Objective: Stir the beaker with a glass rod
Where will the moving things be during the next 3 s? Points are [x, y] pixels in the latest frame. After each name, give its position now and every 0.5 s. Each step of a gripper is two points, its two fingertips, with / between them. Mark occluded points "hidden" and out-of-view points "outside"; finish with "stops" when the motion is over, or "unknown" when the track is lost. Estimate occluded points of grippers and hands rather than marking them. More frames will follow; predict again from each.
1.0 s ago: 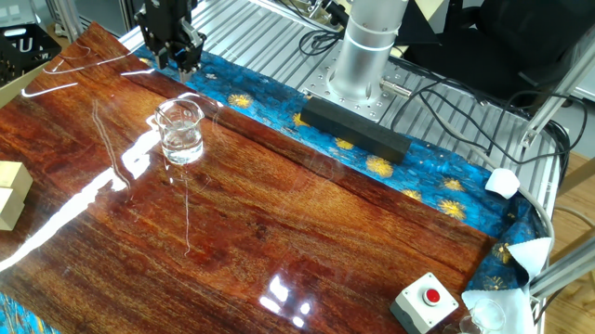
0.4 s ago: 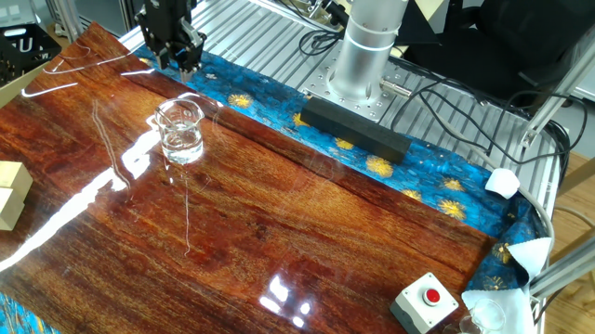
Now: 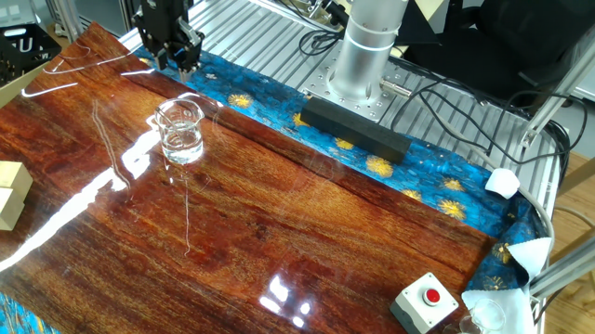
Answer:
gripper: [183, 78]/[166, 69] [184, 88]/[166, 79] [188, 102]/[171, 93] [201, 105]/[185, 96] [220, 113]/[204, 102] [230, 134]/[214, 124] [228, 145]/[219, 140]

